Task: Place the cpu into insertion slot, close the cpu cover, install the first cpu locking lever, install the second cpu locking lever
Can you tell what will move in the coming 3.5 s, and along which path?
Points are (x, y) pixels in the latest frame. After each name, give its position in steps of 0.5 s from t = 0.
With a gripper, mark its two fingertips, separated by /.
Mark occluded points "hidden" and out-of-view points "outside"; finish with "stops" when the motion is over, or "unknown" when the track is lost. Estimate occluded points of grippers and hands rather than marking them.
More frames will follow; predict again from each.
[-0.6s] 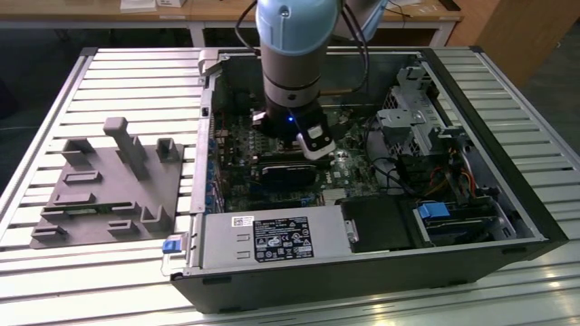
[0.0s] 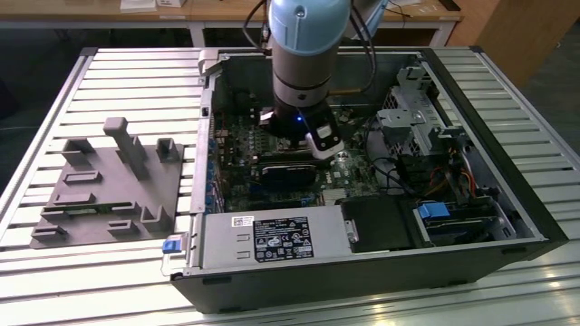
gripper: (296, 143)/(296, 143) (297, 143)/(297, 143) (299, 144)/(298, 144) (301, 145)/(301, 145) (301, 140)/(301, 140) (301, 138)/(301, 138) (301, 136)/(300, 136) (301, 133)/(301, 133)

